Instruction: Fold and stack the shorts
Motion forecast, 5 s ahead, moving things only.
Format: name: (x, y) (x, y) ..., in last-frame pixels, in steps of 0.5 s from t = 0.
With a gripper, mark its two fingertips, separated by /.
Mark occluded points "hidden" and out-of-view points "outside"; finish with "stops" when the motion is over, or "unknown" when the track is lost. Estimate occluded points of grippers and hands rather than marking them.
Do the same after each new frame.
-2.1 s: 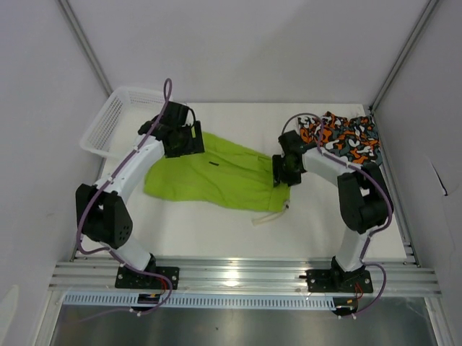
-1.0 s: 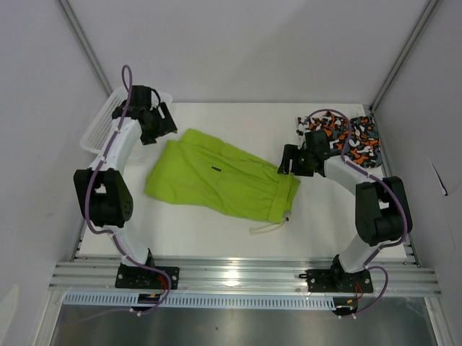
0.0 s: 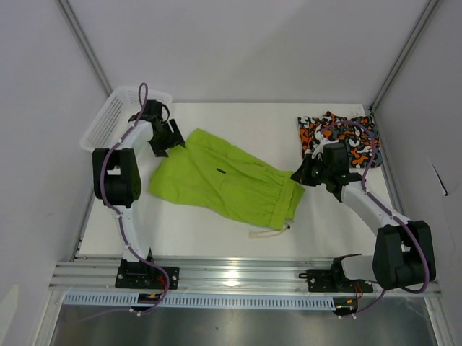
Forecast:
robot's left gripper: (169, 155)/(184, 147) (171, 148)/(182, 143) (178, 147)/(180, 146) (180, 151)/(180, 151) (176, 138)/(180, 136) (175, 153)/(186, 148) (175, 159)/(185, 154) (179, 157)/(181, 156) (180, 157)/(180, 157) (181, 142)/(181, 142) (174, 140)/(174, 140)
robot's right gripper: (293, 177)/(293, 177) (296, 184)/(296, 184) (296, 185)/(296, 185) (300, 184)/(300, 184) (302, 183)/(302, 183) (301, 184)/(301, 184) (301, 184)/(301, 184) (300, 184)/(300, 184) (300, 184)/(300, 184) (301, 183)/(301, 183) (304, 189)/(304, 189)

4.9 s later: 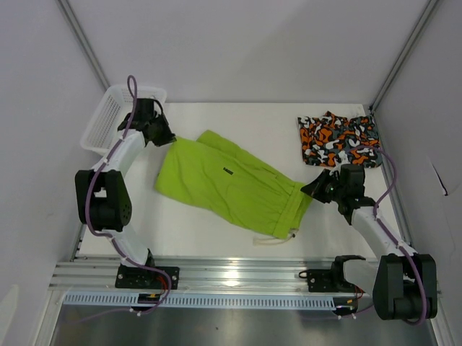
lime green shorts: (228, 185) (229, 185) (229, 184) (228, 183) (236, 181) (237, 181) (235, 180) (236, 181) (237, 185) (239, 196) (241, 204)
robot's left gripper: (175, 140)/(175, 140) (172, 142)/(172, 142) (172, 142)/(172, 142) (172, 136)/(172, 136) (178, 120)/(178, 120) (194, 116)/(195, 115) (201, 126)/(216, 122) (202, 141)/(215, 137) (207, 139)/(207, 139) (199, 159)/(199, 159) (185, 166)/(195, 163)
robot's right gripper: (303, 189)/(303, 189) (308, 193)/(308, 193) (307, 192)/(307, 192) (302, 188)/(302, 188) (310, 205)/(310, 205) (311, 207)/(311, 207) (308, 195)/(317, 202) (305, 176)/(317, 182) (274, 158)/(287, 161) (254, 151)/(267, 153) (238, 161)/(249, 160)

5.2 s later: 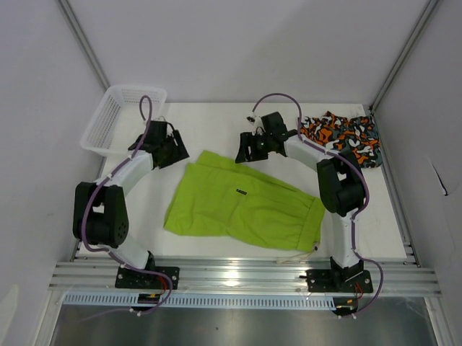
robot's left gripper: (174, 162)/(189, 156) (184, 166)/(198, 161) (194, 164)/(194, 164) (195, 162)/(195, 162) (195, 153)/(195, 153) (193, 147)/(193, 147) (196, 133)/(196, 133) (198, 151)/(198, 151) (195, 148)/(196, 148) (195, 147)/(196, 147) (188, 151)/(202, 144)
robot's right gripper: (236, 162)/(247, 161) (233, 159)/(243, 158) (231, 159)/(241, 158) (227, 157)/(235, 157) (225, 163)/(229, 163) (228, 168)/(228, 168) (228, 169)/(228, 169) (225, 163)/(233, 162) (248, 148)/(256, 149) (239, 175)/(240, 175) (252, 171)/(257, 171)

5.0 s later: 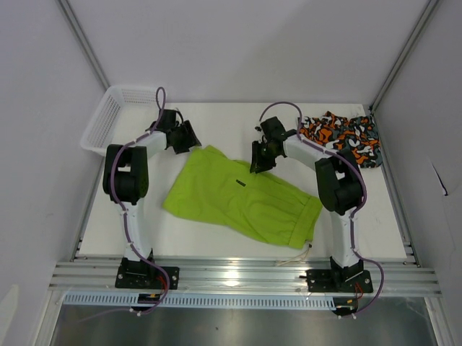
lime green shorts: (239, 199) (239, 199) (239, 199) (239, 199) (235, 197) (239, 184) (240, 177) (240, 179) (238, 182) (233, 185) (230, 187)
robot's left gripper: (190, 150)/(200, 145) (173, 157)/(192, 148) (170, 182)/(190, 170) (170, 185)/(190, 174) (168, 192)/(188, 180) (166, 197)/(187, 185) (171, 202)/(190, 190) (180, 184)/(181, 183) (172, 179)/(172, 179) (162, 189)/(179, 176) (175, 196)/(194, 186)
robot's right gripper: (252, 171)/(256, 172) (282, 168)/(302, 173) (300, 206)/(324, 216) (296, 223)/(319, 233) (294, 224)/(303, 227) (299, 211)/(308, 214) (297, 201)/(305, 204) (296, 204)/(304, 207) (298, 209)/(305, 213) (285, 212)/(302, 219) (281, 218)/(305, 224)

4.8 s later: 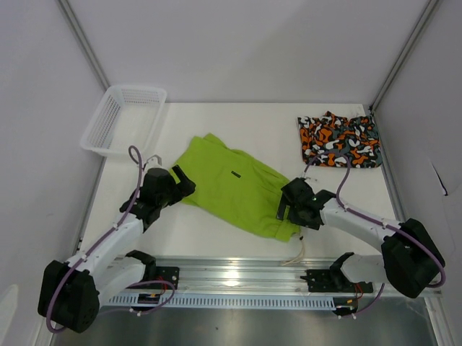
lime green shorts: (231, 187) (229, 187) (226, 187) (224, 187) stops
robot's left gripper: (174, 195)/(193, 184) (175, 198)/(194, 188) (179, 197)/(199, 188) (192, 194)/(213, 188) (237, 208)/(262, 212) (259, 212)/(283, 222) (261, 210)/(285, 218) (251, 211)/(274, 219) (247, 207)/(270, 212) (241, 213)/(263, 217) (247, 211)/(268, 214)
robot's right gripper: (282, 217)/(305, 224) (277, 222)/(299, 228) (273, 219)/(290, 225) (277, 209)/(300, 217) (282, 199)/(305, 206) (281, 199)/(300, 205) (278, 197)/(300, 204) (280, 193)/(301, 202) (278, 209)/(294, 221) (276, 215)/(289, 228) (272, 209)/(283, 222)

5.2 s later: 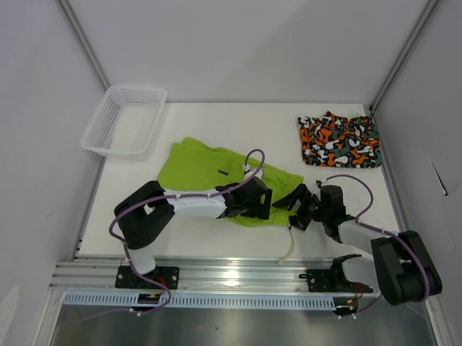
lime green shorts: (222, 184) (221, 185) (220, 187) (222, 188) (226, 189) (229, 189) (231, 189) (232, 189) (231, 191) (228, 193) (227, 195)
robot's left gripper: (247, 210)/(268, 214) (249, 210)/(270, 215) (251, 210)/(271, 216) (250, 213)/(271, 220) (241, 213)/(263, 220) (211, 195)/(234, 195) (201, 194)/(217, 193) (221, 204)/(235, 204) (235, 208)/(249, 208) (233, 203)/(249, 202) (178, 190)/(196, 183)
robot's right gripper: (274, 204)/(283, 218) (281, 197)/(290, 211) (274, 194)/(282, 206) (284, 205)/(287, 207) (289, 201)/(291, 201) (284, 197)/(286, 197) (286, 186)/(288, 186) (281, 174)/(283, 174) (273, 175)/(275, 175) (267, 176)/(270, 176) (266, 178)/(268, 178)

